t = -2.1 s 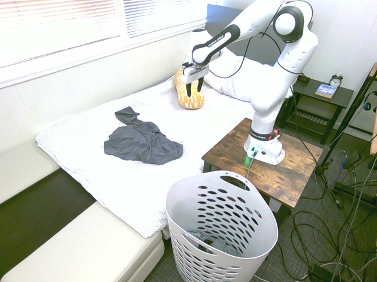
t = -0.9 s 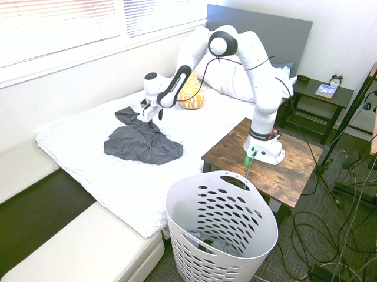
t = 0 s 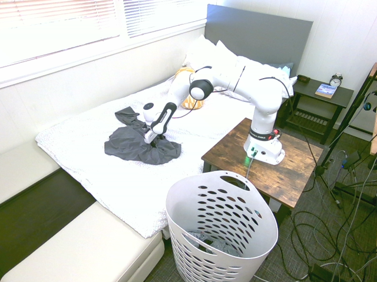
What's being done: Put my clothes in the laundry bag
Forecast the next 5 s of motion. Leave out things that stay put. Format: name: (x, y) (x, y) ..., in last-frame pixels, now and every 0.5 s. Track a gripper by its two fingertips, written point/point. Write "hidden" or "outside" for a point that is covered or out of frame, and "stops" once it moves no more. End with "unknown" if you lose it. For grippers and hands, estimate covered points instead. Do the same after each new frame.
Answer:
dark gray shirt: (141, 142) (141, 142) (141, 142) (141, 142) (141, 142) (138, 140) (133, 133) (151, 130) (206, 147) (207, 199) (208, 207)
robot gripper: (154, 147)/(162, 139) (154, 148)/(163, 140) (155, 147)/(162, 141) (156, 146)/(161, 142) (155, 145)/(159, 142) (148, 136)/(151, 133) (133, 110)/(135, 108) (150, 93)/(152, 90) (220, 96)/(222, 92) (234, 164)/(234, 159) (239, 178)/(239, 173)

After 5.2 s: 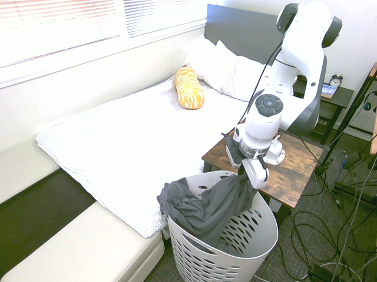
dark gray shirt: (209, 209) (200, 214) (192, 219) (192, 219) (194, 219) (195, 222) (196, 222) (196, 222) (190, 215) (202, 210) (211, 216)
robot gripper: (242, 183)/(241, 177) (211, 175)/(213, 165) (182, 171)/(185, 156) (158, 193)/(162, 178) (166, 202)/(173, 185) (170, 199)/(177, 183) (172, 196)/(176, 185) (171, 191)/(174, 186) (168, 178)/(170, 174) (198, 176)/(199, 173) (208, 170)/(210, 164)

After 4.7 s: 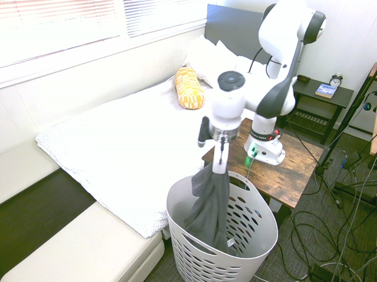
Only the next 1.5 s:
dark gray shirt: (210, 209) (212, 221) (213, 233) (214, 244)
robot gripper: (219, 178)/(219, 174) (199, 163)/(202, 156) (180, 147)/(185, 139) (161, 133)/(168, 122)

